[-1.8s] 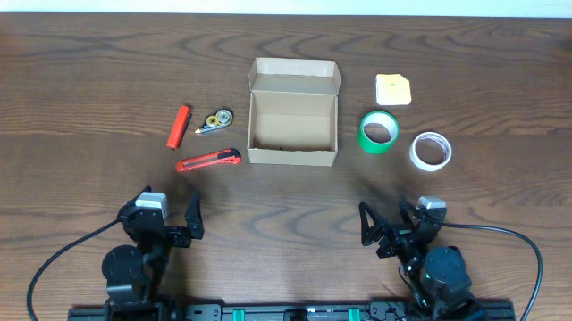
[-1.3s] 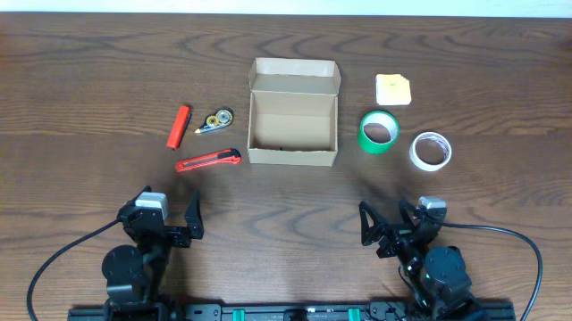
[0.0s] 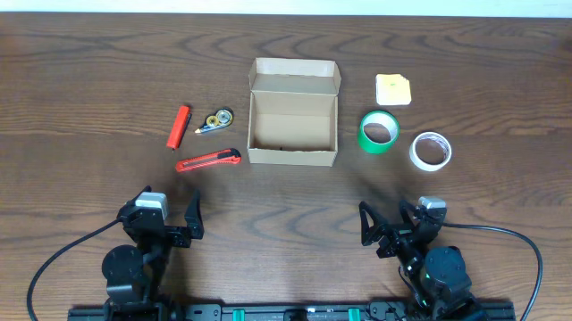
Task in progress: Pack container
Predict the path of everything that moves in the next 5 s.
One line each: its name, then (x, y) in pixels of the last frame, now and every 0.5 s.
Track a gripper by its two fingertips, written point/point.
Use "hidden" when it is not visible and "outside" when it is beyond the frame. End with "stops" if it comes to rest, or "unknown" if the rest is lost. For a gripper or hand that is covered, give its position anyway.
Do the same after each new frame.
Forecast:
green tape roll: (378, 132) (378, 132) (378, 132) (378, 132) (378, 132) (378, 132) (377, 133) (347, 124) (275, 101) (273, 123) (279, 129)
robot's right gripper: (363, 204)/(399, 202) (363, 204)/(399, 202) (362, 204)/(399, 202) (363, 191)/(399, 184) (373, 131)/(419, 131) (384, 126)/(423, 131) (392, 137)/(400, 138) (381, 90)/(381, 90) (292, 94)/(292, 94) (291, 114)/(291, 114) (290, 121)/(294, 120)

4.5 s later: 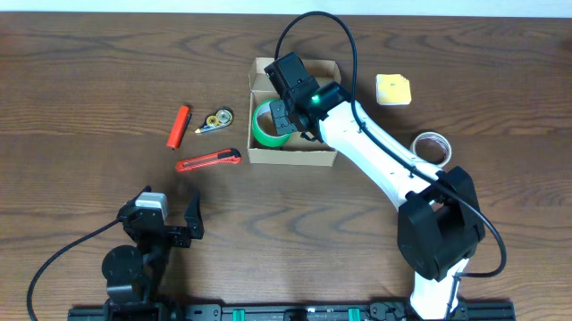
green tape roll: (273, 123) (279, 129) (282, 133) stops
white tape roll: (431, 152) (431, 152) (431, 152) hidden (431, 152) (431, 152) (431, 152) (429, 153) (420, 131) (368, 91) (299, 96)
robot's right gripper: (291, 114)/(291, 114) (290, 121)/(294, 120) (282, 124)/(303, 119) (395, 101)/(427, 102) (430, 128)/(458, 132) (442, 143)/(471, 147) (434, 154)/(457, 157) (438, 154)/(450, 155) (441, 148)/(441, 148) (373, 62)/(373, 62) (301, 97)/(301, 97)

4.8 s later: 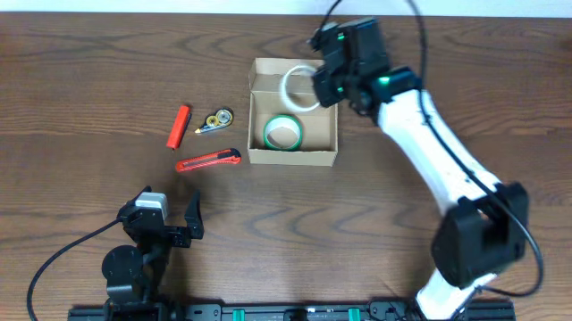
white tape roll: (302, 88) (294, 108) (285, 128) stops
yellow sticky note pad: hidden hidden (393, 90) (393, 90) (393, 90) (393, 90) (393, 90) (393, 90) (393, 90) (390, 89) (386, 55)
robot's right gripper: (315, 79)/(315, 79) (292, 110)/(292, 110) (293, 121)/(303, 115) (285, 116)/(303, 106) (366, 65)/(396, 59) (390, 72)/(431, 69) (380, 83)/(417, 85) (377, 89)/(413, 91) (378, 89)/(407, 91) (376, 86)/(403, 89) (368, 51)/(394, 53)

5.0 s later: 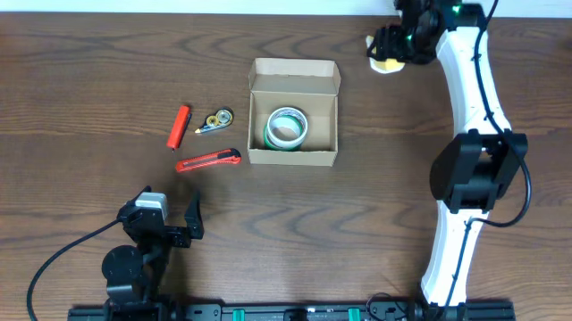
yellow sticky note pad: (386, 55) (347, 78) (307, 101) (286, 115) (282, 122) stops
robot's left gripper: (153, 187)/(197, 191) (153, 187)/(197, 191) (153, 187)/(197, 191) (153, 187)/(197, 191) (153, 187)/(197, 191) (153, 187)/(197, 191) (153, 187)/(197, 191) (152, 187)/(197, 191) (170, 185)/(211, 194) (145, 167)/(191, 167) (156, 136)/(199, 140)
robot's right gripper: (368, 51)/(394, 53) (289, 91)/(313, 84) (278, 113)/(303, 108) (272, 115)/(297, 112) (263, 122)/(299, 117) (264, 125)/(306, 119) (314, 87)/(364, 80) (329, 127)/(373, 113) (351, 162)/(400, 144) stops

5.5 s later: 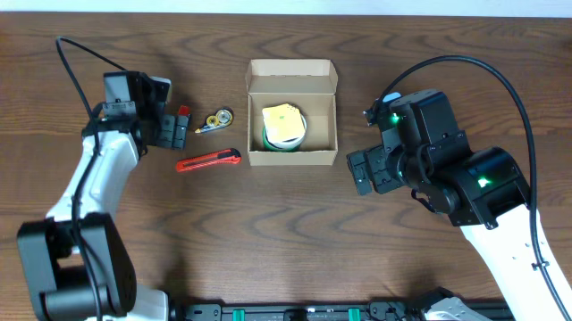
small red stapler: (180, 127) (180, 127) (180, 127) (180, 127) (180, 127) (180, 127) (213, 104) (264, 80) hidden hidden hidden
robot's left gripper: (142, 120)/(182, 129) (147, 123)/(186, 133) (166, 126)/(196, 136) (168, 128)/(189, 136) (175, 132)/(184, 134) (179, 134)/(185, 135) (204, 93)/(211, 93) (320, 106)/(327, 107) (322, 113)/(329, 113) (322, 118)/(328, 117) (313, 117)/(339, 116)

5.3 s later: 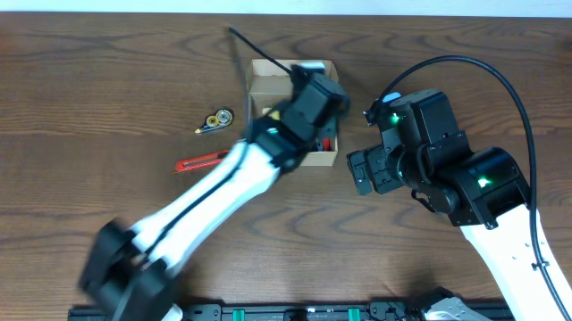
red utility knife: (208, 160) (208, 160) (208, 160) (208, 160) (208, 161) (208, 159) (206, 156) (225, 145) (277, 126) (282, 134) (286, 142)
robot's left gripper: (302, 103)/(328, 103) (186, 99)/(216, 101) (189, 128)/(215, 148) (196, 141)/(217, 160) (197, 153)/(217, 170) (200, 155)/(211, 164) (202, 157)/(207, 160) (199, 129)/(204, 132) (278, 125)/(279, 132) (297, 131)/(296, 138) (289, 130)/(288, 138)

